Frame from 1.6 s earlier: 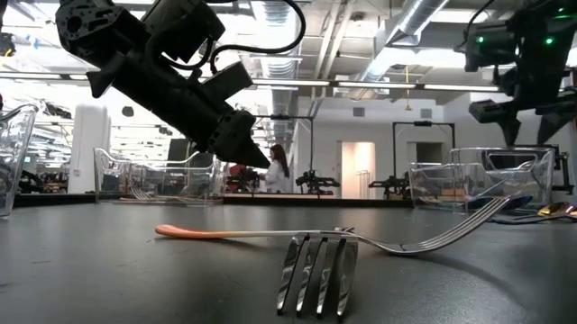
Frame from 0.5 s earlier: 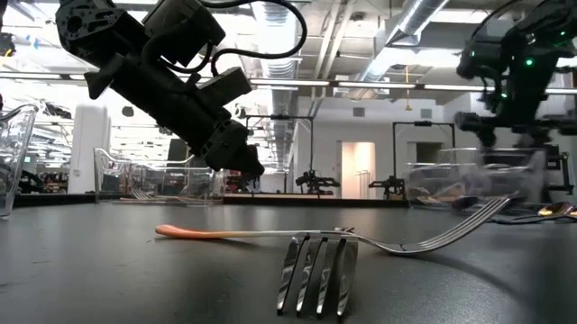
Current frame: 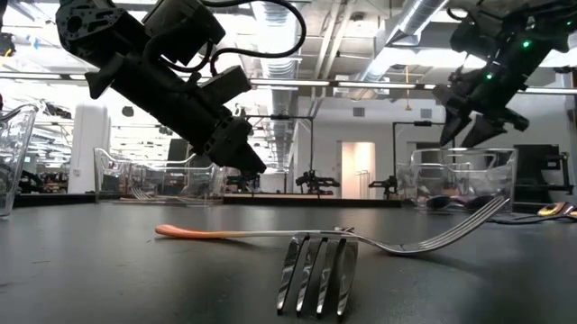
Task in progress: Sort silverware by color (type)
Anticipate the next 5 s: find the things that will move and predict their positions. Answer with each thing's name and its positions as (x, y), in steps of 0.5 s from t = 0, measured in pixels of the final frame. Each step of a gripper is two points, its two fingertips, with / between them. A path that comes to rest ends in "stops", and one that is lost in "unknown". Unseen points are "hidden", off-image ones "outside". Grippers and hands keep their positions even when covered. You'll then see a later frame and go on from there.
iridescent spoon: (543, 214) (547, 215) (550, 216) (549, 216) (525, 203) (486, 183) (447, 162) (430, 185) (424, 206) stops
iridescent spoon with teal handle: (539, 220) (545, 221) (549, 221) (551, 221) (554, 223) (559, 224) (563, 226) stops
robot's left gripper: (256, 165)/(264, 171) (275, 149)/(283, 150) (288, 133)/(297, 132) (287, 136)/(295, 136) (283, 141)/(291, 142) (280, 144)/(288, 146) (278, 146)/(286, 148) (277, 146)/(286, 148) (276, 148)/(284, 151) (276, 152)/(284, 154) (274, 154)/(282, 157)
robot's right gripper: (440, 144)/(460, 149) (487, 145)/(478, 154) (444, 98)/(445, 102) (501, 172)/(490, 172) (544, 213)/(527, 209) (550, 229)/(543, 227) (449, 165)/(449, 165) (417, 102)/(417, 102) (418, 125)/(420, 127) (392, 173)/(398, 172) (417, 212)/(423, 208)

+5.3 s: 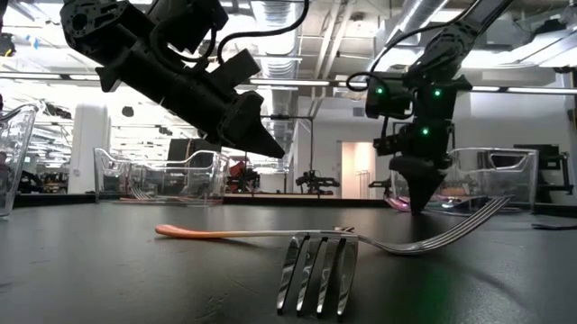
clear plastic bin with colorful spoons: (465, 181) (466, 181) (469, 181) (469, 181) (472, 181) (477, 182) stops
iridescent spoon: (422, 206) (404, 171) (438, 133) (443, 186) (447, 198) (452, 198) stops
iridescent spoon with teal handle: (564, 227) (564, 227) (564, 227) (564, 227) (564, 227) (564, 227) (564, 227) (564, 227) (561, 226) (554, 224) (546, 221)
robot's left gripper: (274, 154)/(282, 156) (274, 155)/(282, 156) (273, 155)/(282, 157) (271, 159)/(279, 161) (270, 159)/(278, 161) (267, 161)/(275, 164) (268, 159)/(277, 162) (273, 152)/(282, 154) (282, 138)/(292, 138) (281, 140)/(291, 140) (279, 146)/(288, 148)
robot's right gripper: (421, 222)/(425, 220) (397, 169)/(397, 169) (426, 125)/(426, 125) (440, 141)/(445, 140) (399, 175)/(402, 173) (416, 176)/(420, 173) (441, 147)/(440, 147) outside/(566, 159) outside outside outside

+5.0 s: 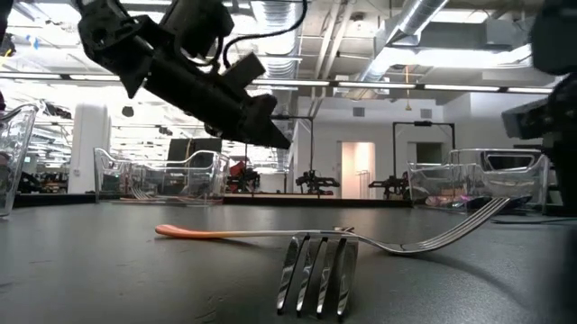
iridescent spoon with teal handle: (546, 221) (545, 220) (537, 215) (499, 192) (461, 169) (440, 145) (432, 123) (436, 119) (463, 112) (482, 143) (490, 195)
robot's left gripper: (279, 146)/(288, 148) (279, 159)/(287, 161) (277, 151)/(286, 155) (274, 153)/(283, 157) (291, 133)/(300, 132) (306, 101)/(313, 98) (306, 102)/(311, 104) (286, 121)/(291, 120) (261, 151)/(266, 153) (257, 153)/(264, 152) (253, 90)/(260, 84)
robot's right gripper: outside outside outside (570, 229)/(569, 228) (526, 210)/(525, 210) (407, 138)/(407, 138) (412, 98)/(413, 98) (423, 114)/(423, 114) (450, 84)/(450, 84) (474, 107)/(478, 106) (438, 119)/(456, 118)

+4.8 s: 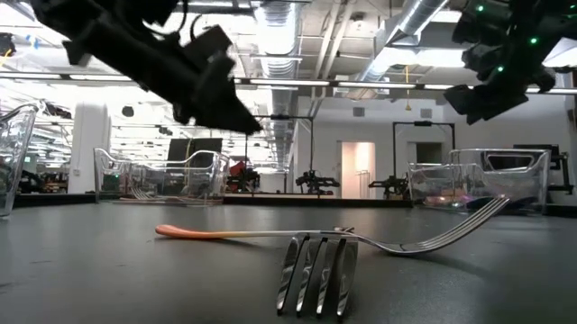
iridescent spoon with teal handle: (489, 192) (492, 199) stops
fork with orange handle: (335, 234) (335, 234) (330, 233) (322, 230) (314, 228) (306, 180) (289, 150) (283, 141) (285, 134) (239, 125) (182, 115)
robot's left gripper: (252, 133)/(260, 132) (239, 20)/(241, 13) (223, 63)/(216, 55) (222, 74)/(219, 68) (218, 84)/(220, 83) (247, 114)/(244, 105) (251, 109)/(243, 102) (243, 134)/(237, 134) (233, 142)/(232, 142) (205, 139)/(205, 139) (155, 100)/(155, 100)
robot's right gripper: (468, 121)/(485, 116) (394, 100)/(404, 113) (360, 115)/(365, 131) (306, 182)/(302, 185) (319, 255)/(318, 251) (300, 182)/(300, 182) (283, 154)/(283, 154) (271, 139)/(271, 140) (263, 130)/(264, 130) (286, 91)/(293, 92) (289, 112)/(297, 112)

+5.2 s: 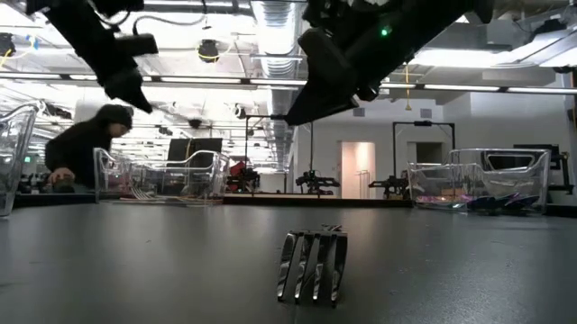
fork with orange handle: (159, 112) (160, 133) (162, 154) (168, 169) (180, 176) stops
robot's left gripper: (150, 112)/(150, 112) (145, 153)/(145, 153) (155, 157)/(155, 157) (153, 147)/(155, 153) (177, 139)/(181, 142) (202, 129)/(204, 128) (209, 104)/(207, 100) (233, 84)/(230, 76) (248, 92)/(246, 83) (234, 126)/(232, 121) (227, 141)/(226, 139)
robot's right gripper: (289, 122)/(296, 122) (291, 123)/(298, 123) (296, 129)/(303, 129) (299, 133)/(307, 132) (307, 144)/(314, 143) (343, 189)/(346, 188) (325, 170)/(324, 172) (313, 115)/(296, 123) (342, 118)/(306, 126) (378, 113)/(327, 125) (325, 188)/(275, 177)

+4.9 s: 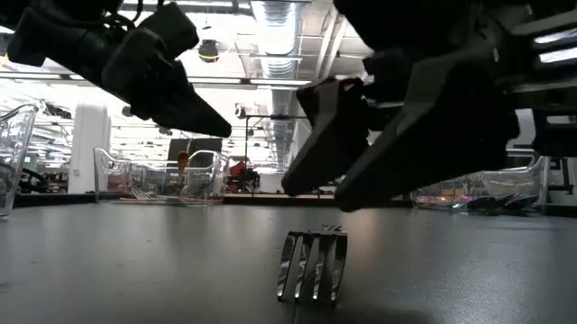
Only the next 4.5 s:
silver fork: (314, 258) (307, 242) (300, 225) (297, 219) stops
robot's left gripper: (230, 134)/(229, 131) (228, 146)/(230, 143) (229, 145)/(231, 143) (258, 80)/(260, 72) (260, 72)/(262, 66) (253, 85)/(256, 85) (240, 96)/(243, 98) (268, 116)/(269, 113) (263, 125)/(263, 124) (264, 109)/(265, 108)
robot's right gripper: (340, 195)/(289, 185) (338, 247)/(301, 230) (307, 234)/(300, 225) (289, 142)/(260, 159) (340, 242)/(291, 246) (365, 197)/(355, 201) (296, 171)/(291, 176) (289, 147)/(283, 153) (274, 178)/(267, 181) (268, 187)/(259, 192)

